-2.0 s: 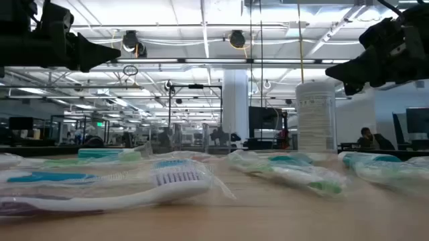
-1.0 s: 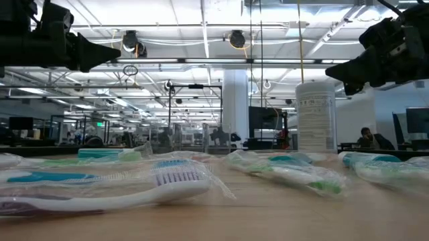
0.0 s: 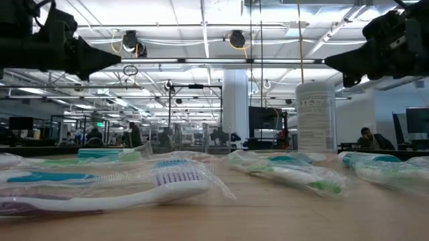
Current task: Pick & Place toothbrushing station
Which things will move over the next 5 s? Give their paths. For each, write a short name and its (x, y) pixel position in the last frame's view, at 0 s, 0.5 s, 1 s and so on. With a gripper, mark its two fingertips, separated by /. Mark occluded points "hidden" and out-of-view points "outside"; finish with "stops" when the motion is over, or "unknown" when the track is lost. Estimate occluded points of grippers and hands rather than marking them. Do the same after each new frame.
wrapped green and white toothbrush: (86, 161) (86, 161) (86, 161) (86, 161) (86, 161) (86, 161) (88, 161) (92, 160) (97, 160) (100, 160) (115, 131)
robot's left gripper: (122, 61)/(122, 60) (120, 49)/(119, 48) (141, 16)/(140, 14) (129, 72)/(125, 64) (117, 128)/(111, 123) (116, 161)/(109, 156) (113, 156)/(105, 149) (129, 144)/(123, 135) (127, 166)/(121, 162) (136, 166)/(134, 165) (165, 118)/(164, 118)
robot's right gripper: (326, 71)/(326, 71) (325, 32)/(325, 32) outside/(328, 0) (274, 23)/(272, 28) (264, 43)/(262, 47) (264, 43)/(262, 47) (263, 44)/(262, 47) stops

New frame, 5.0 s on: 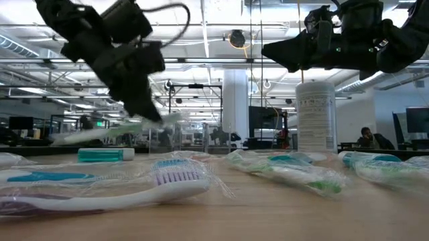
wrapped green and white toothbrush: (115, 131) (143, 119) (165, 113) (181, 108) (172, 108) (166, 123) (166, 123) (165, 123) (164, 121) (161, 112) (158, 109)
clear plastic organizer: (190, 139) (190, 139) (190, 139) (190, 139) (182, 139) (178, 139) stops
robot's left gripper: (165, 118)/(164, 118) (189, 33)/(189, 33) (199, 82)/(199, 82) (193, 90)/(193, 90) (185, 91)/(186, 91) (174, 107)/(178, 110) (172, 87)/(179, 89) (174, 100)/(179, 100) (177, 118)/(182, 118) (175, 101)/(175, 101) (173, 94)/(174, 94)

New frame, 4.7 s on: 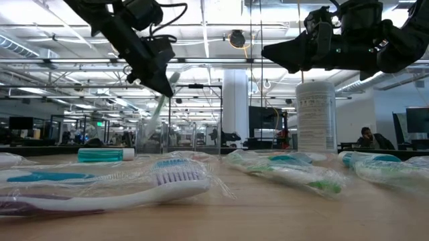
wrapped green and white toothbrush: (160, 108) (156, 111) (153, 113) (158, 120) (163, 125) stops
small teal mouthwash bottle: (106, 155) (106, 155) (106, 155) (106, 155) (106, 155) (106, 155) (106, 155) (105, 155) (107, 149) (132, 114) (186, 66)
robot's left gripper: (172, 96)/(172, 95) (164, 97)/(164, 97) (156, 106)/(160, 104) (148, 95)/(154, 91) (145, 70)/(145, 62) (144, 98)/(141, 97) (135, 139)/(133, 143) (128, 157)/(125, 161) (127, 159)/(126, 161) (167, 103)/(167, 101) (195, 60)/(198, 58)

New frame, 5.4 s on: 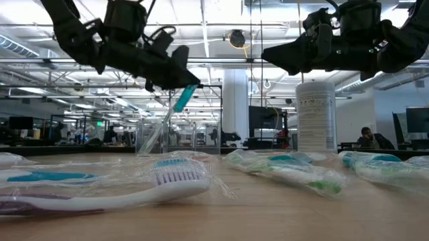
small teal mouthwash bottle: (186, 94) (183, 112) (180, 129) (181, 133) stops
robot's left gripper: (196, 84)/(200, 82) (197, 105)/(201, 104) (195, 108)/(202, 107) (195, 106)/(201, 106) (182, 83)/(187, 82) (166, 53)/(169, 49) (153, 24)/(154, 18) (152, 30)/(153, 24) stops
robot's right gripper: (263, 51)/(261, 55) (263, 52)/(261, 55) (263, 52)/(261, 55) (263, 52)/(261, 55) (263, 51)/(261, 55) (263, 51)/(261, 55) (241, 63)/(242, 65) (254, 130)/(258, 129) (261, 150)/(265, 149) (260, 143)/(264, 144) (264, 149)/(267, 149)

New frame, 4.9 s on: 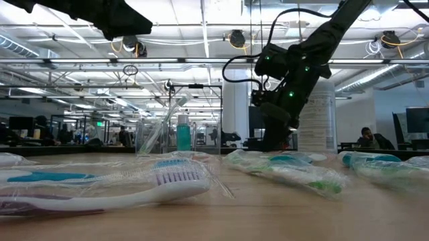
wrapped pink and white toothbrush: (294, 157) (292, 156) (290, 156) (288, 155) (270, 126) (240, 82) (214, 59) (206, 66) (205, 78) (204, 90) (205, 109)
robot's right gripper: (265, 150)/(268, 149) (257, 142)/(260, 141) (260, 155)/(264, 154) (262, 155)/(262, 154) (243, 128)/(243, 128) (211, 53)/(212, 53) (201, 42)/(201, 42) (192, 52)/(192, 52) (192, 63)/(192, 63) (194, 64)/(194, 65) (191, 82)/(192, 82)

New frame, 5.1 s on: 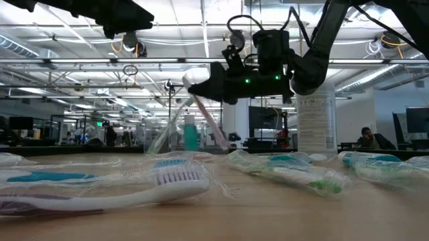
wrapped pink and white toothbrush: (205, 113) (209, 120) stops
robot's left gripper: (153, 25)/(155, 19) (153, 26)/(154, 21) (153, 26)/(154, 21) (153, 26)/(154, 21) (149, 20)/(145, 7) outside (45, 77)/(45, 64) outside outside outside outside
robot's right gripper: (191, 91)/(192, 91) (196, 98)/(200, 99) (200, 99)/(206, 99) (228, 70)/(233, 70) (250, 63)/(253, 65) (249, 61)/(252, 63) (249, 61)/(252, 63) (255, 74)/(259, 76) (255, 74)/(258, 77) (252, 70)/(256, 74) (252, 71)/(256, 74)

